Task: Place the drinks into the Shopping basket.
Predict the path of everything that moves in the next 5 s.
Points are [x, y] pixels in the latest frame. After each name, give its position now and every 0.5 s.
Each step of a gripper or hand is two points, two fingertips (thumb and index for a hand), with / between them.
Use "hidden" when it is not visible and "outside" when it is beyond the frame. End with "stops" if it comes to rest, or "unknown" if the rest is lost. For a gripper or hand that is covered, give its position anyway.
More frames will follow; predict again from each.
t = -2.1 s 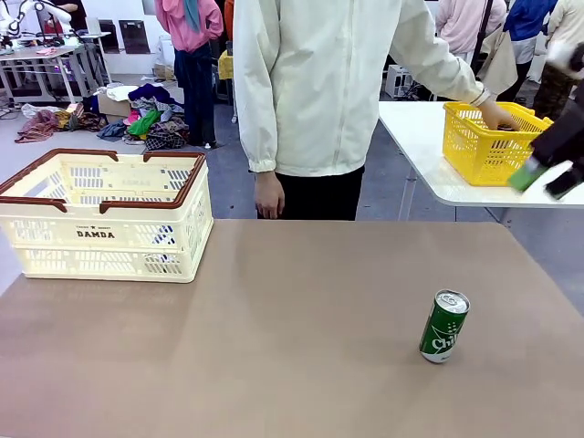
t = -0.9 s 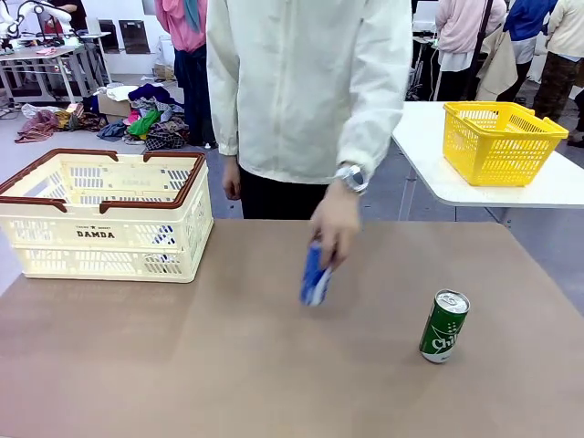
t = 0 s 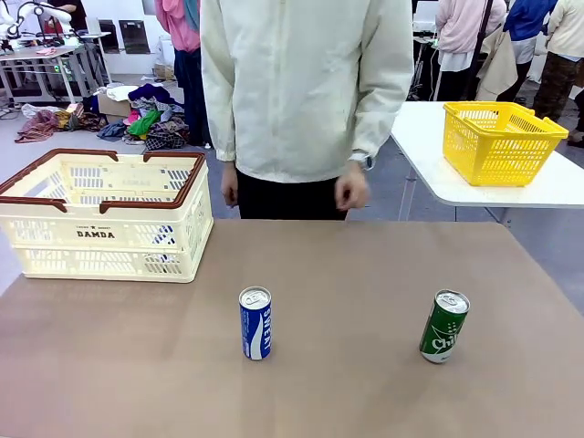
green soda can: [444, 327] [444, 327] [444, 327] [444, 327] [445, 324] [452, 320] [475, 325] [488, 334] [502, 349] [458, 321] [436, 320]
hand on the left: [235, 202]/[230, 205] [255, 210]/[248, 214] [261, 215]/[255, 220] [266, 214]/[260, 218] [253, 203]/[247, 206] [246, 202]/[239, 206] [244, 206]/[237, 210] [243, 201]/[236, 205] [244, 174]/[238, 177] [250, 179]/[245, 181] [245, 182]/[240, 185]
hand on the right: [339, 204]/[345, 208] [352, 214]/[359, 217] [373, 219]/[382, 223] [360, 214]/[366, 218] [359, 205]/[365, 210] [346, 209]/[351, 213] [341, 204]/[347, 209] [366, 204]/[374, 209] [496, 329]/[534, 349] [446, 291]/[484, 304] [421, 272]/[465, 291]
robot's right gripper: outside [563, 295]/[517, 305] [498, 290]/[455, 306] [465, 294]/[418, 305] [463, 306]/[417, 319] [474, 299]/[426, 307] [483, 271]/[433, 274] [486, 273]/[435, 276] [502, 272]/[450, 273] outside outside

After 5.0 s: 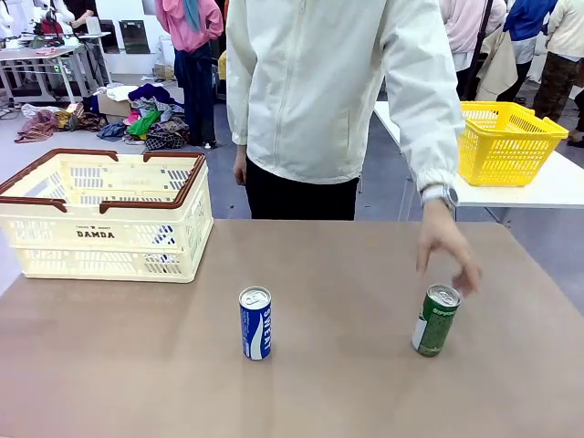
green soda can: [436, 320] [436, 320] [436, 320] [436, 320] [436, 320] [436, 320] [436, 320] [436, 320] [437, 321] [440, 313] [400, 292]
hand on the left: [245, 182]/[240, 185] [241, 197]/[235, 201] [239, 201]/[232, 205] [241, 201]/[234, 205] [242, 203]/[235, 208] [244, 209]/[236, 212] [245, 211]/[237, 214] stops
hand on the right: [421, 272]/[465, 291] [370, 213]/[384, 222] [349, 193]/[355, 198] [342, 199]/[348, 203] [343, 203]/[348, 208] [343, 209]/[349, 213] [347, 211]/[352, 215] stops
robot's right gripper: outside outside outside/[560, 294] [492, 302]/[464, 328] [499, 301]/[457, 325] [482, 308]/[426, 313] [466, 293]/[414, 291] [464, 307]/[414, 305] [455, 317]/[418, 317] [453, 316]/[422, 316] [443, 267]/[411, 270]

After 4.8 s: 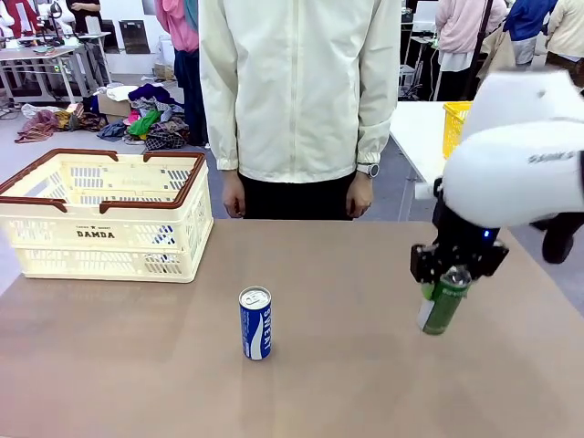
green soda can: [443, 300] [335, 280] [275, 269] [287, 271] [300, 274] [300, 271] stops
robot's right gripper: [458, 298]/[427, 299] [350, 251]/[322, 259] [285, 261]/[261, 273] [301, 261]/[277, 273] [318, 260]/[294, 268] [309, 264]/[285, 270] [314, 263]/[280, 273] [321, 238]/[281, 247] [388, 183]/[342, 179] [546, 212]/[515, 169] outside

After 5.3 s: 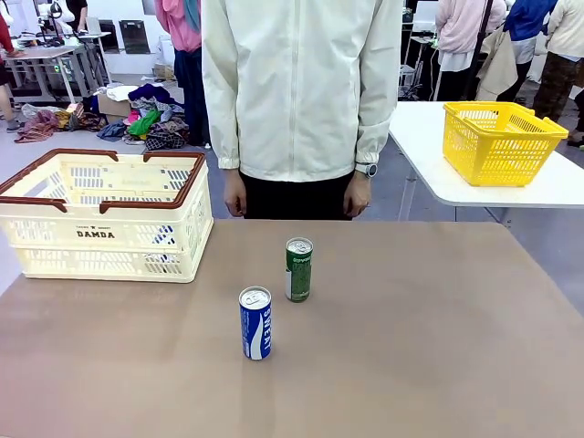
green soda can: [298, 269] [298, 269] [298, 269] [298, 269] [298, 269] [298, 269] [298, 269] [298, 269] [298, 269] [298, 269] [290, 256]
hand on the left: [245, 213]/[237, 216] [245, 213]/[237, 217] [245, 213]/[237, 217] [245, 213]/[237, 217] [245, 213]/[237, 217] [245, 211]/[238, 215] [245, 206]/[237, 210] [244, 201]/[236, 205] [244, 201]/[236, 204] [244, 203]/[237, 207] [245, 207]/[237, 211]
robot's left gripper: outside [24, 59]/[6, 121] [212, 137]/[165, 157] [264, 196]/[215, 190] [242, 186]/[193, 182] [306, 215]/[254, 217] [319, 241]/[273, 245] [319, 256]/[278, 261] [320, 262]/[278, 266] [315, 267]/[285, 269] [311, 266]/[286, 267]

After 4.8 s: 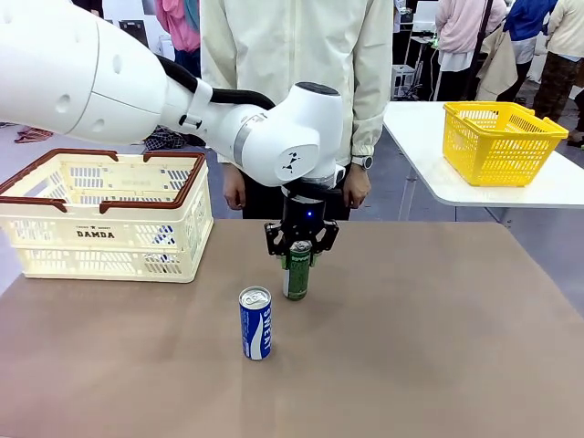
green soda can: [297, 269] [278, 237] [189, 124] [152, 121] [157, 120] [131, 155] [118, 192] [113, 220] [122, 230] [129, 234] [132, 236]
hand on the right: [346, 203]/[351, 208] [347, 210]/[352, 214] stops
robot's left gripper: [311, 267]/[286, 268] [293, 238]/[266, 237] [199, 102]/[172, 104] [155, 124]/[130, 128] [168, 116]/[143, 119] [147, 148]/[128, 147] [125, 194]/[104, 193] [121, 220]/[99, 217] [131, 230]/[110, 228] [134, 227]/[111, 225] [136, 202]/[101, 200]

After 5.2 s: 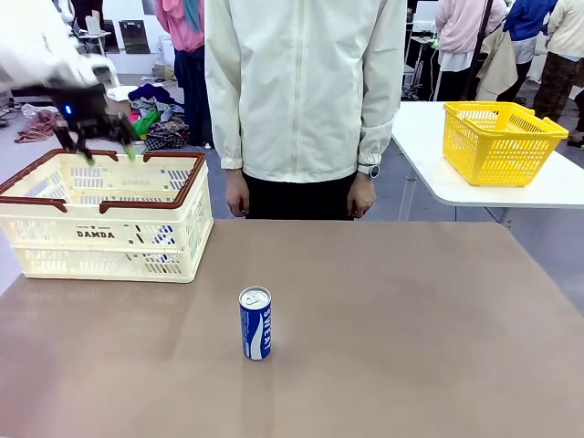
robot's left gripper: [132, 168]/[95, 170] [125, 77]/[102, 114] [24, 90]/[38, 140] outside outside/[0, 153] outside/[0, 154] outside/[3, 142] [130, 67]/[125, 135] [240, 243]/[204, 270] [242, 258]/[206, 283] [267, 282]/[222, 297]

